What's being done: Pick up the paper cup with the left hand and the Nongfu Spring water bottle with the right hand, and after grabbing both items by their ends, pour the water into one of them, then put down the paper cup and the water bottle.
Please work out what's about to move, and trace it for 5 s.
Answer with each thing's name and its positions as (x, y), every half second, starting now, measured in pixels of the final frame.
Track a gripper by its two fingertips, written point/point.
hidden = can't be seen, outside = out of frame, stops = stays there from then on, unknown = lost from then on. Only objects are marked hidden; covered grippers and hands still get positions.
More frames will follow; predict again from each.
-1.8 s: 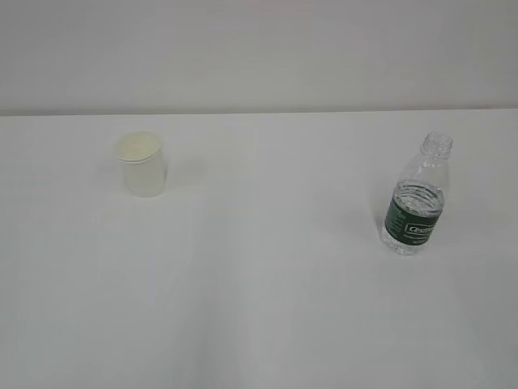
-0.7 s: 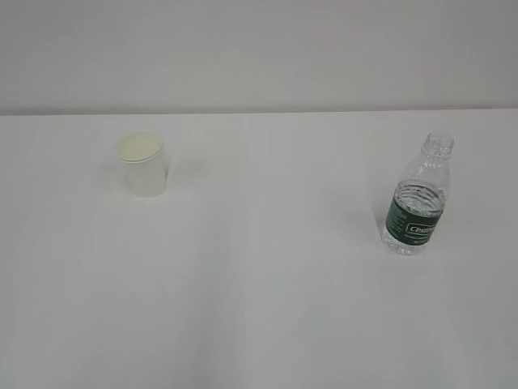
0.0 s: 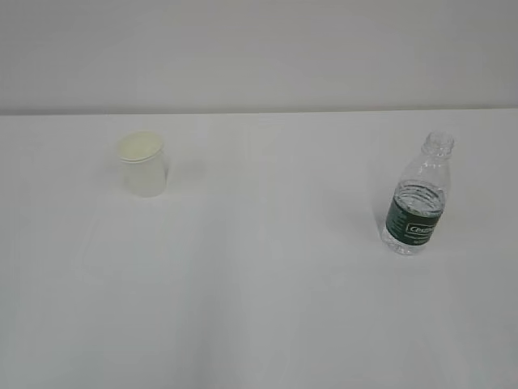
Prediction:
robot's left gripper: outside outside outside outside outside outside outside outside/(18, 176) outside/(31, 196) (52, 232)/(88, 241) (53, 243)/(87, 258)
robot's right gripper: outside outside outside outside outside outside outside outside (500, 168)/outside (467, 198)/outside (464, 228)/(513, 220)

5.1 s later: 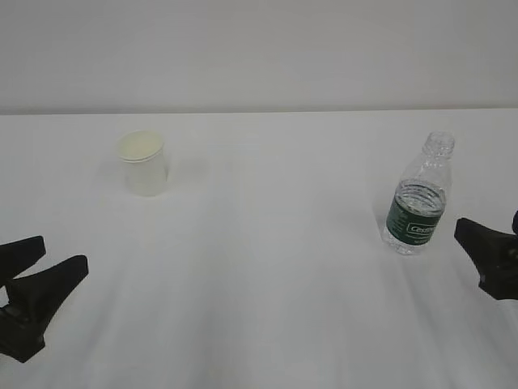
robot's left gripper: (45, 246)/(79, 261) (31, 274)/(69, 284) (45, 246)/(90, 254) (61, 204)/(106, 213) (98, 214)/(138, 221) (110, 201)/(148, 206) (113, 179)/(149, 185) (119, 188)/(153, 195) (130, 183)/(162, 190) (135, 173)/(167, 180) (137, 169)/(167, 175)
robot's right gripper: (459, 230)/(508, 221) (436, 230)/(481, 221) (445, 226)/(492, 219) (436, 245)/(481, 238) (434, 252)/(479, 245) (434, 252)/(479, 244) (433, 248)/(478, 241) (432, 244)/(477, 237) stops

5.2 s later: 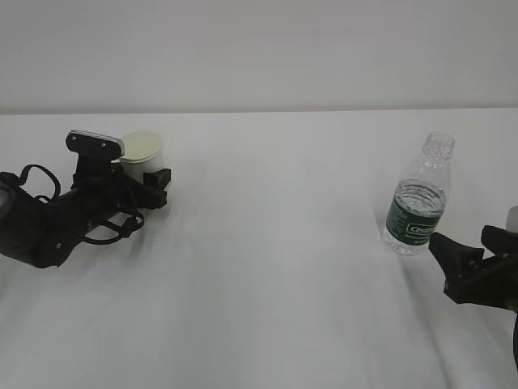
white paper cup: (142, 164) (141, 161) (134, 163) (127, 174) stops
robot's left gripper: (138, 169)/(166, 175) (139, 166)/(164, 172) (131, 171)/(157, 179) (129, 182)/(155, 193) stops
robot's right gripper: (432, 244)/(477, 237) (432, 244)/(477, 237) (432, 244)/(476, 236) (431, 246)/(475, 236) (430, 247)/(475, 235) (422, 264)/(464, 252) (404, 254)/(444, 243) (396, 230)/(435, 219) (387, 230)/(424, 219) (382, 216)/(419, 206) (379, 218)/(416, 208)

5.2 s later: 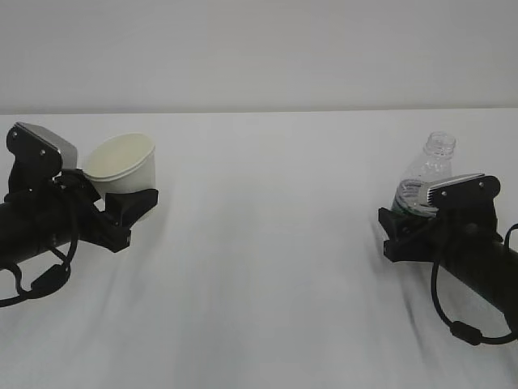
white paper cup: (123, 174) (133, 180) (166, 194) (190, 194) (225, 195) (249, 207) (259, 218) (276, 223) (278, 230) stops
clear water bottle with green label: (418, 199) (410, 200) (411, 175) (409, 160) (399, 156) (378, 154) (353, 151) (339, 153) (335, 154) (333, 152) (333, 148)
robot's left gripper: (128, 181)/(152, 195) (136, 185)/(159, 200) (175, 199)/(196, 219) (189, 200)/(210, 220) (234, 192)/(254, 215) (254, 210)/(272, 236) (262, 220)/(279, 247) (281, 220)/(296, 250) (284, 230)/(297, 261) (280, 234)/(293, 264) (280, 234)/(293, 264)
robot's right gripper: (382, 217)/(415, 208) (376, 220)/(405, 210) (375, 193)/(405, 181) (370, 188)/(399, 172) (364, 184)/(392, 167) (337, 192)/(363, 171) (318, 188)/(342, 164) (314, 189)/(334, 161) (317, 190)/(333, 157) (319, 185)/(331, 149) (325, 175)/(336, 138)

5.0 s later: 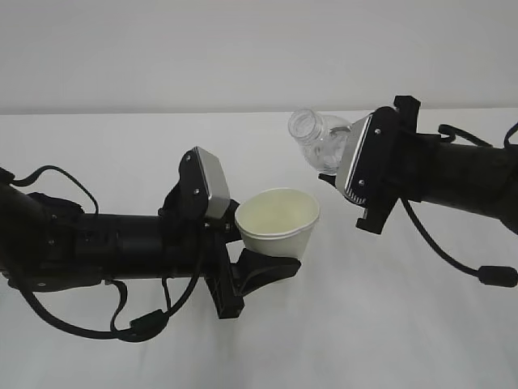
clear water bottle with green label: (333, 148) (334, 146) (334, 141) (334, 139) (333, 136) (334, 133) (334, 129) (335, 125) stops
robot's left gripper: (280, 234)/(293, 264) (277, 224)/(292, 252) (278, 223)/(293, 252) (284, 232)/(297, 263) (286, 231)/(298, 263) (285, 228)/(298, 259) (288, 228)/(300, 259) (289, 230)/(302, 261) (290, 231)/(302, 262) (288, 226)/(301, 256) (288, 226)/(301, 255)
robot's right gripper: (325, 175)/(336, 138) (330, 170)/(339, 132) (331, 156)/(338, 118) (331, 153)/(336, 114) (330, 146)/(334, 107) (330, 138)/(333, 99) (330, 130)/(334, 91) (332, 126)/(336, 87) (333, 121)/(336, 82) stops

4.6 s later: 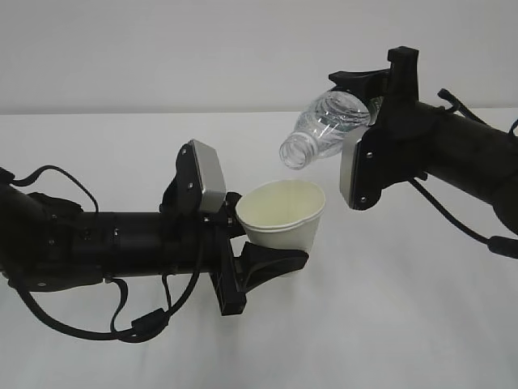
white paper cup: (280, 225) (280, 225) (279, 227) (278, 229) (278, 231) (280, 236) stops
robot's left gripper: (288, 226)/(301, 255) (288, 226)/(301, 255) (287, 227)/(300, 256) (284, 229)/(297, 258) (284, 231)/(297, 259) (286, 236)/(297, 266) stops

